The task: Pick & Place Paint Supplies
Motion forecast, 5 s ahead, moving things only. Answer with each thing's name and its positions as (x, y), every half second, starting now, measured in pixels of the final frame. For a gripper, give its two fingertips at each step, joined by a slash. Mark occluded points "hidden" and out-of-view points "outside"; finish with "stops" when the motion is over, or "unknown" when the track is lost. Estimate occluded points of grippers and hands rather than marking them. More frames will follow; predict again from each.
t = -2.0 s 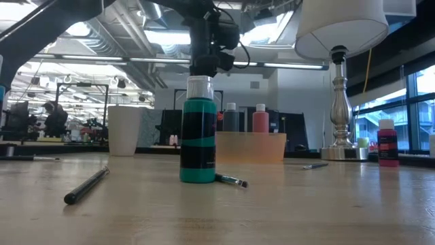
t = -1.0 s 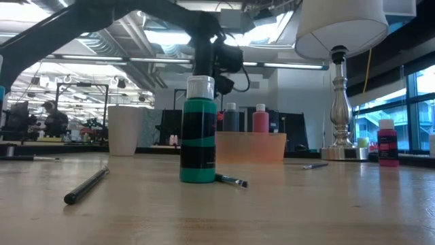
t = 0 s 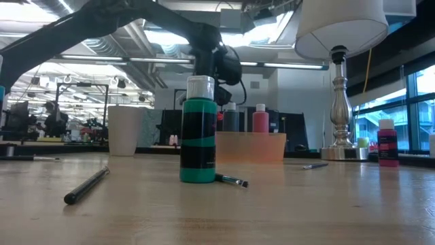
robot's left gripper: (193, 130)/(197, 130) (193, 139)/(197, 139) (193, 139)/(197, 139) (191, 140)/(197, 139) (190, 136)/(197, 134) (193, 121)/(200, 119) (194, 88)/(200, 85) (168, 24)/(170, 11) (121, 21)/(122, 3) (62, 58)/(47, 44) (53, 106)/(35, 100)

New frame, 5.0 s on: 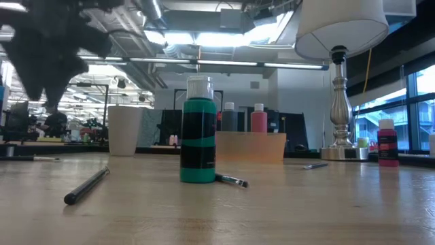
robot's left gripper: (53, 106)/(35, 100) (71, 134)/(62, 132) (77, 140)/(66, 139) (63, 158)/(52, 161) (59, 160)/(49, 164) (57, 162)/(45, 165) (57, 162)/(45, 165) (57, 162)/(45, 165) (57, 163)/(45, 165) (53, 165)/(43, 167) (49, 166)/(41, 167)

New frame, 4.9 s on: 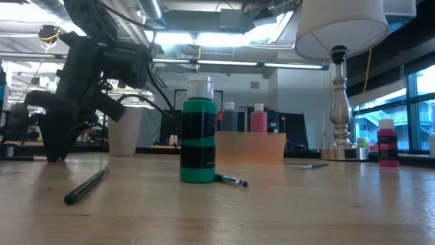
black paintbrush: (27, 159) (27, 159) (23, 159) (23, 158) (29, 154) (52, 135) (90, 87) hidden hidden hidden hidden
robot's left gripper: (51, 165)/(42, 167) (48, 166)/(42, 167) (44, 166)/(44, 166) (52, 162)/(52, 162) (53, 156)/(53, 156) (78, 136)/(78, 136) (122, 80)/(122, 80) outside outside outside outside

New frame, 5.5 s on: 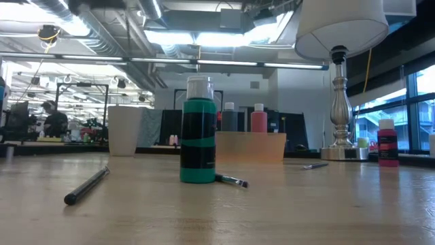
black paintbrush: (128, 24) (123, 68) (120, 105) (120, 122) hidden hidden hidden hidden hidden hidden hidden
robot's left gripper: (128, 9)/(128, 9) (121, 49)/(121, 49) (121, 75)/(122, 74) (125, 75)/(131, 72) (147, 15)/(149, 10) outside outside outside outside stops
robot's right gripper: outside outside outside outside outside outside outside/(247, 0) (215, 34)/(237, 46) (193, 68)/(218, 78) (189, 91)/(216, 99) (191, 101)/(218, 107)

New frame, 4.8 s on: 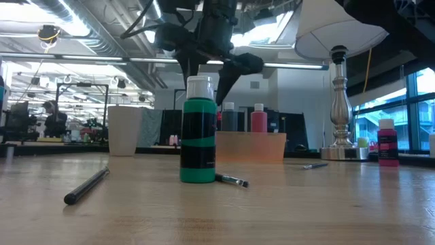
yellow paint bottle: hidden hidden hidden hidden hidden hidden hidden hidden hidden (223, 104) (246, 68)
robot's right gripper: (190, 99)/(217, 105) (191, 103)/(217, 108) (191, 104)/(216, 109) (194, 113)/(219, 117) (191, 116)/(216, 120) (194, 126)/(220, 129) (188, 133)/(214, 136) (189, 133)/(215, 136) (196, 134)/(210, 136) (207, 102)/(222, 106) (229, 55)/(242, 61)

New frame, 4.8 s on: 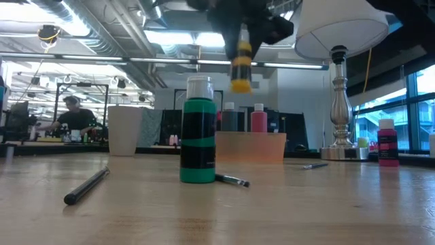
yellow paint bottle: (242, 61) (251, 77) (260, 93) (270, 109) (264, 112) (260, 115) (258, 127) (256, 140) (252, 140) stops
robot's right gripper: (232, 62)/(246, 67) (234, 68)/(244, 72) (247, 84)/(254, 86) (266, 109)/(274, 109) (257, 114)/(266, 113) (253, 114)/(263, 114) (249, 128)/(260, 129) (249, 140)/(259, 141) (243, 141)/(259, 143) (240, 133)/(255, 134) (242, 114)/(257, 116)

